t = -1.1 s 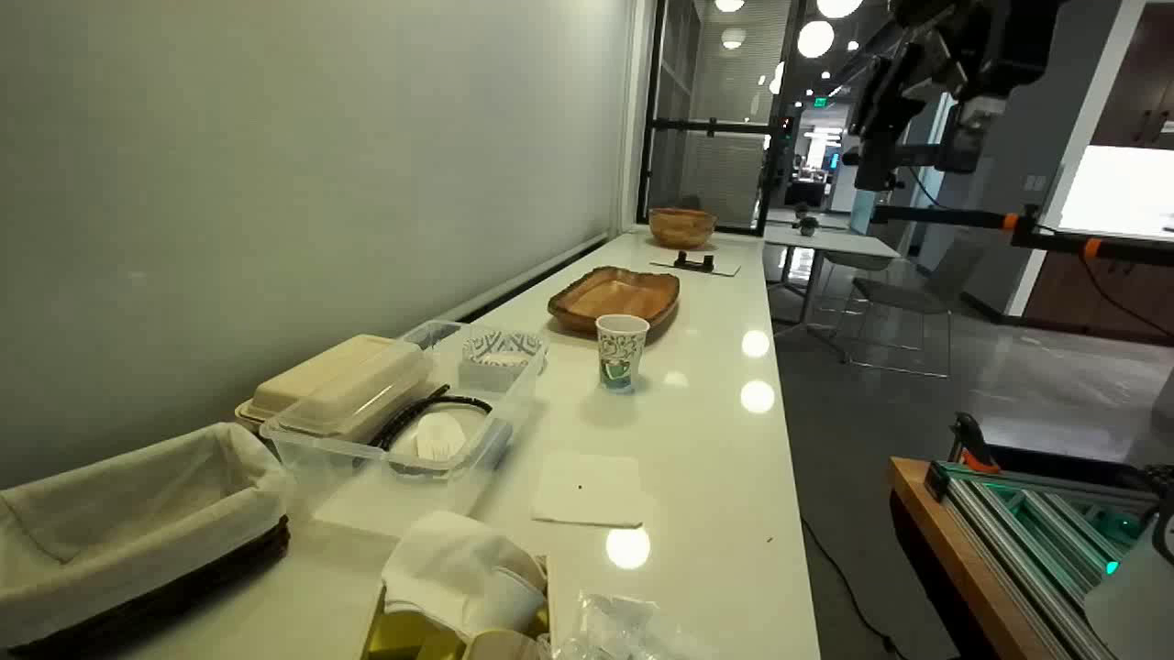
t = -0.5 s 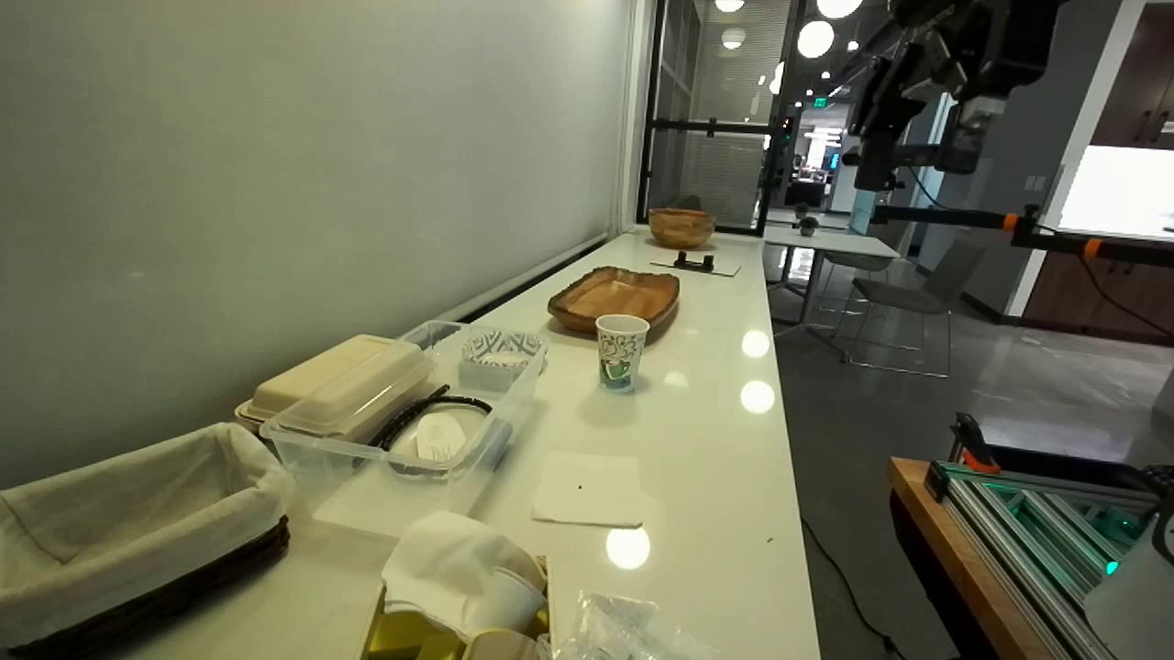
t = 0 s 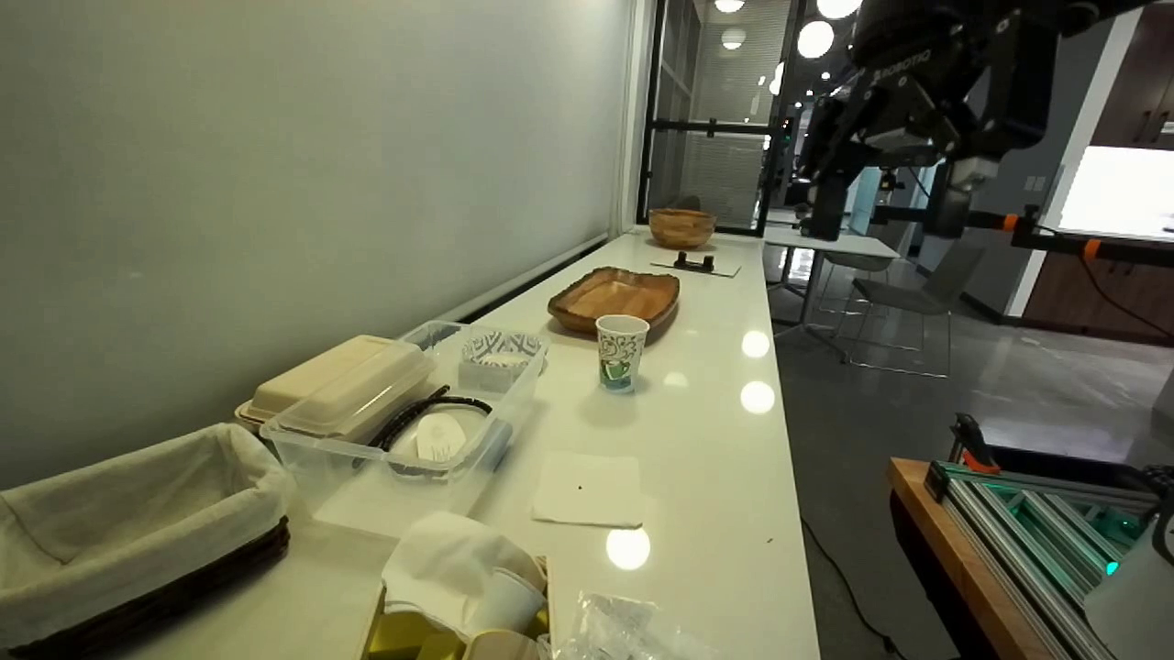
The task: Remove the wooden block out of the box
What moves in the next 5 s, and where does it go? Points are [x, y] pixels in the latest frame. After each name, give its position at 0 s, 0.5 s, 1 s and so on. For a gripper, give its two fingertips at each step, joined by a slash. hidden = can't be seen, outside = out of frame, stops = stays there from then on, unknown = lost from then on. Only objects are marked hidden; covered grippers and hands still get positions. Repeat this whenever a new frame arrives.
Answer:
flat wooden block: [503, 653] [503, 653] [503, 653] [503, 653] [503, 653] [503, 653] [503, 653] [505, 654] [509, 658] [501, 650] [496, 569]
gripper: [818, 244]/[925, 245] [685, 349]/[796, 381] [604, 452]/[705, 502] [568, 475]/[656, 531] [560, 481]/[647, 540] [499, 522]/[570, 594] [475, 581]/[513, 636] [464, 646]/outside outside [466, 646]/[470, 655] [472, 541]/[473, 548]

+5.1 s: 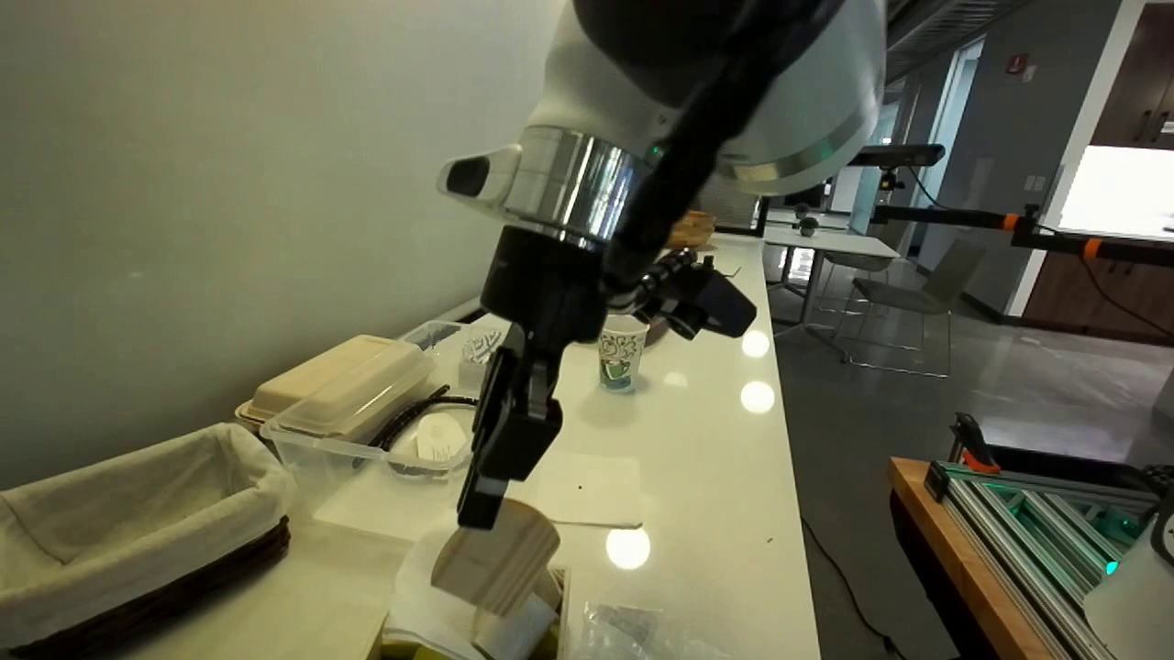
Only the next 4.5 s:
flat wooden block: [495, 557] [567, 423] [607, 344] [631, 307] [629, 348] [622, 394] [608, 416] [596, 425] stops
gripper: [475, 518]/[476, 525] [553, 393]/[554, 399] [615, 276]/[615, 280] [618, 290]/[618, 295] [615, 330]/[615, 335] [615, 396]/[615, 401] [580, 397]/[578, 420] [565, 422]/[550, 472] [605, 437]/[577, 485] [592, 369]/[554, 403]

